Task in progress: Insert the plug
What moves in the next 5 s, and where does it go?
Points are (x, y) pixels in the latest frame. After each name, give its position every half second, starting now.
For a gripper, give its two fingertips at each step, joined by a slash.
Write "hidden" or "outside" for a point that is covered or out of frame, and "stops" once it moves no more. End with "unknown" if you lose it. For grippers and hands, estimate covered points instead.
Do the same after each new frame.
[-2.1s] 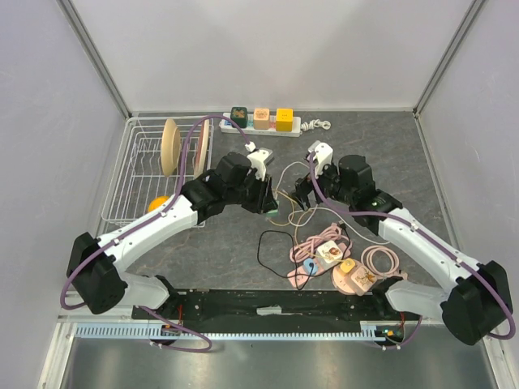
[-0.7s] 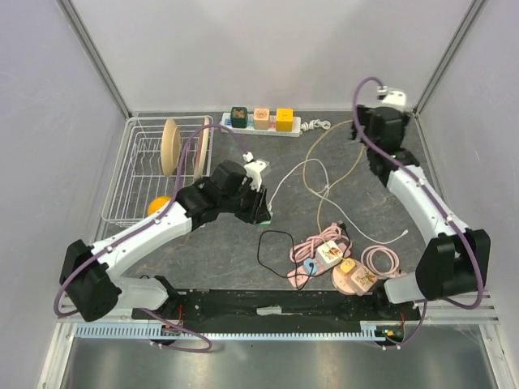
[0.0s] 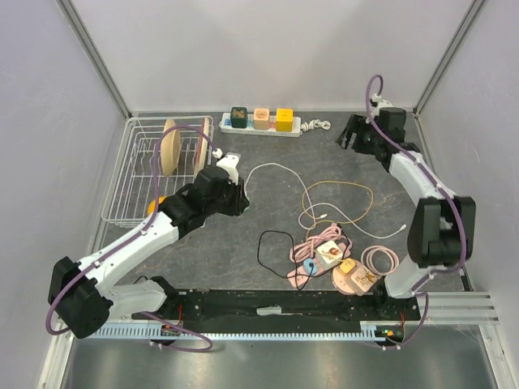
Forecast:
green plug: (244, 207) (244, 207) (243, 209) (241, 204) (240, 200) (251, 199) (260, 183) (264, 174) (264, 170) (263, 174) (261, 183)
white power strip with cube sockets: (260, 123) (260, 123) (260, 123) (280, 137) (300, 151) (311, 165) stops
thin yellow cable: (334, 207) (334, 207) (334, 207) (334, 208) (334, 210) (331, 218) (328, 221) stops
robot's left gripper: (241, 201)/(247, 202) (242, 201)/(248, 202) (240, 203)/(246, 204) (237, 204)/(243, 204) (236, 199)/(242, 200) (246, 192)/(252, 192) (256, 178)/(260, 175) (259, 169)/(262, 165) (260, 168)/(263, 164) (246, 170)/(260, 164) (236, 166)/(258, 182)
robot's right gripper: (338, 141)/(356, 145) (308, 125)/(319, 127) (312, 116)/(321, 119) (315, 123)/(315, 123) (348, 168)/(348, 168) (350, 175)/(367, 181) (279, 193)/(292, 181) (256, 184)/(268, 169) (259, 175)/(264, 169) (257, 180)/(262, 171) (261, 192)/(265, 182)

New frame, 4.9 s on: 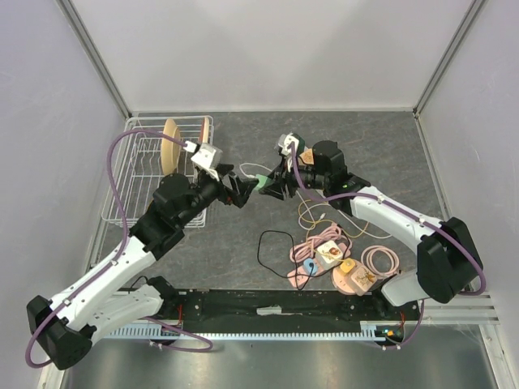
green plug: (261, 182) (265, 188) (266, 186) (266, 181) (266, 180) (266, 179) (268, 177) (269, 170) (271, 165) (275, 162) (281, 165)
thin white plug cable: (315, 206) (316, 207) (316, 207) (316, 206) (315, 205) (315, 205) (315, 205) (319, 206) (328, 210) stops
robot's left gripper: (235, 166)/(257, 179) (245, 168)/(262, 182) (252, 165)/(268, 164) (244, 169)/(259, 163) (253, 179)/(262, 171) (260, 177)/(264, 173) (261, 176)/(264, 173) (263, 167)/(266, 164) (266, 163)/(269, 160) (270, 160)/(273, 157) (285, 161)/(289, 160)
robot's right gripper: (261, 190)/(265, 180) (266, 195)/(269, 183) (266, 193)/(269, 181) (266, 188)/(270, 176) (265, 187)/(269, 175) (264, 186)/(269, 175) (265, 185)/(269, 174) (283, 171)/(302, 157) (314, 176)/(337, 166) (339, 169)/(363, 172) (335, 174)/(353, 185)

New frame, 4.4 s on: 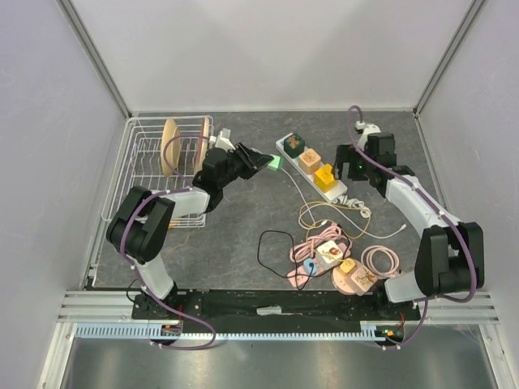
green plug: (274, 162) (280, 165) (287, 168) (284, 170) (276, 169) (274, 168) (271, 176) (267, 181) (265, 185) (275, 183) (285, 181)
white power strip with cube sockets: (311, 166) (311, 166) (311, 166) (311, 166) (309, 167) (297, 170) (287, 172) (292, 170) (296, 170) (300, 171) (304, 172)
thin yellow cable: (331, 221) (331, 221) (331, 221) (331, 221) (328, 223) (317, 227) stops
thin white plug cable: (328, 209) (328, 209) (328, 208) (328, 208) (325, 209) (320, 216) (319, 218) (319, 220) stops
robot's left gripper: (269, 160)/(272, 158) (283, 161)/(287, 160) (290, 159)/(295, 162) (279, 161)/(284, 163) (271, 165)/(276, 165) (265, 157)/(272, 157) (260, 173)/(267, 172) (256, 183)/(262, 181) (259, 177)/(264, 175) (281, 167)/(287, 166) (280, 175)/(286, 174)
robot's right gripper: (334, 171)/(358, 170) (335, 174)/(354, 185) (309, 184)/(325, 193) (338, 164)/(357, 174) (337, 174)/(351, 186) (299, 187)/(312, 195) (298, 176)/(312, 179) (291, 172)/(298, 173) (308, 172)/(313, 176) (314, 175)/(317, 180) (315, 176)/(318, 181)

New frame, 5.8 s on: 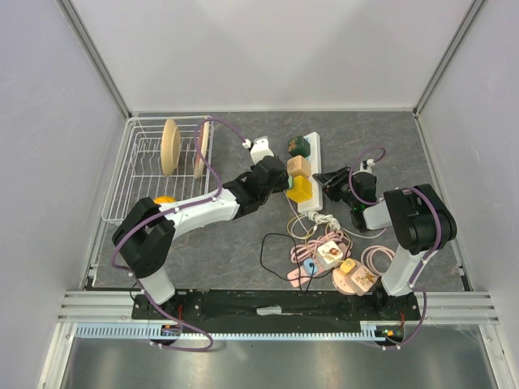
green plug: (288, 182) (289, 179) (289, 179) (290, 180) (290, 181) hidden hidden hidden (311, 186) hidden (319, 182)
white power strip with cube sockets: (305, 172) (306, 172) (306, 172) (306, 172) (309, 173) (317, 175) (319, 175) (320, 176) (323, 177) stops
robot's left gripper: (281, 177)/(287, 175) (280, 175)/(286, 173) (280, 176)/(286, 175) (281, 177)/(287, 175) (284, 177)/(290, 175) (293, 181)/(299, 179) (297, 181)/(303, 180) (303, 180)/(309, 178) (305, 183)/(311, 181) (312, 184)/(318, 182) (308, 203)/(330, 204)
robot's right gripper: (315, 176)/(318, 182) (315, 177)/(318, 182) (315, 177)/(318, 182) (315, 177)/(318, 182) (316, 177)/(319, 183) (324, 180)/(327, 186) (325, 180)/(327, 187) (327, 181)/(329, 187) (330, 182)/(331, 188) (332, 183)/(334, 190) (341, 163)/(352, 181)

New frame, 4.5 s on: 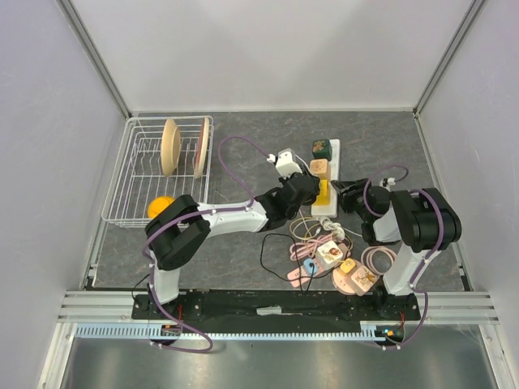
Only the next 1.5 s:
robot's left gripper: (312, 184)/(318, 182) (307, 204)/(330, 206) (242, 152)/(274, 152) (170, 145)/(206, 142)
robot's right gripper: (332, 182)/(334, 191) (345, 160)/(357, 179) (396, 131)/(420, 151) (432, 127)/(464, 148)

